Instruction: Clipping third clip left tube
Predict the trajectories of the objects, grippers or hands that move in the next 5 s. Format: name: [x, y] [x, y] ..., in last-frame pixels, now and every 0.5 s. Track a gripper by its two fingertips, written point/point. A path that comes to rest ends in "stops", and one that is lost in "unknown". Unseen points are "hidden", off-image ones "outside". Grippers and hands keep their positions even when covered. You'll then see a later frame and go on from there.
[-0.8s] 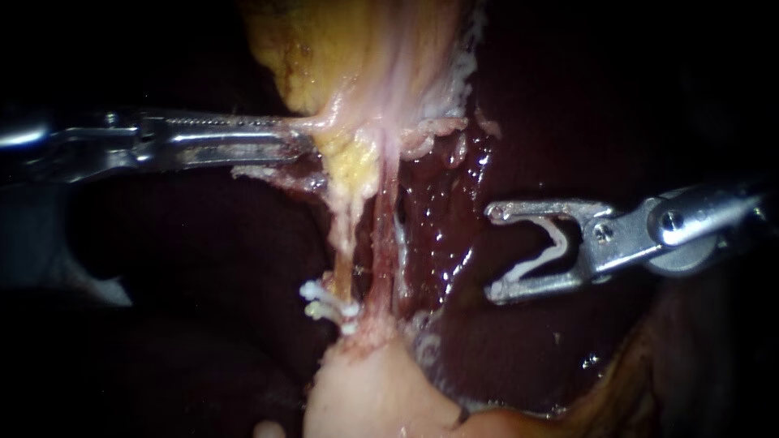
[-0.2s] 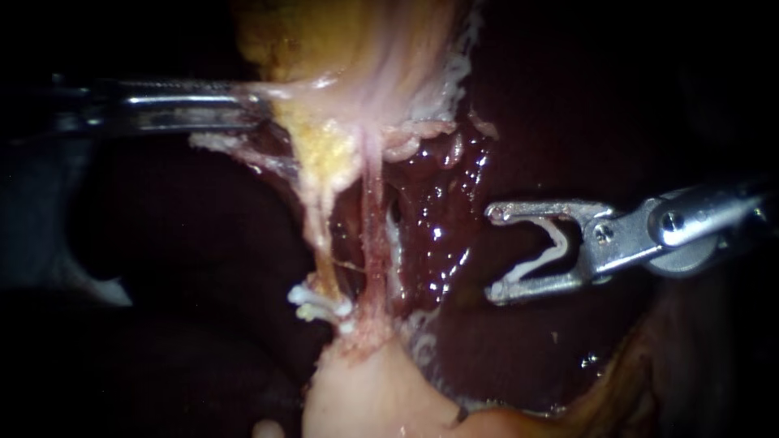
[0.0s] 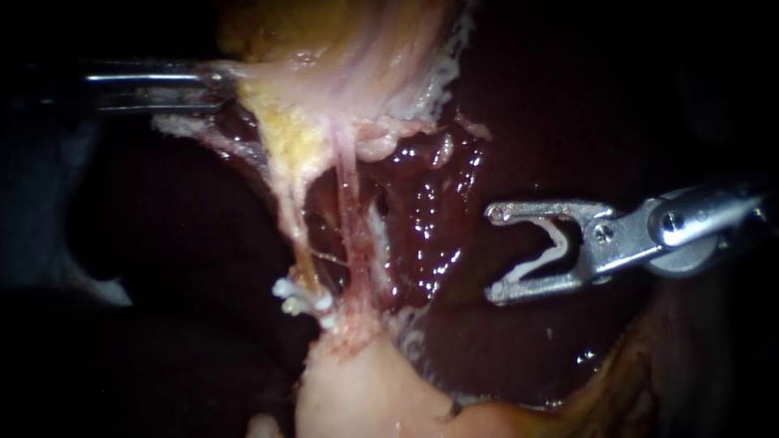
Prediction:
white surgical clip: [536, 247] [525, 258] [459, 260] [393, 262] [374, 252] [329, 254] [290, 255] [271, 248] [271, 227] [271, 211] [273, 206]
right gripper: [488, 212]/[488, 293] [476, 224]/[476, 307] [410, 226]/[409, 306] [344, 229]/[342, 305] [329, 221]/[325, 292] [287, 225]/[281, 302] [247, 229]/[240, 305] [229, 226]/[220, 294] [231, 203]/[220, 269] [235, 187]/[220, 251] [234, 191]/[220, 236]

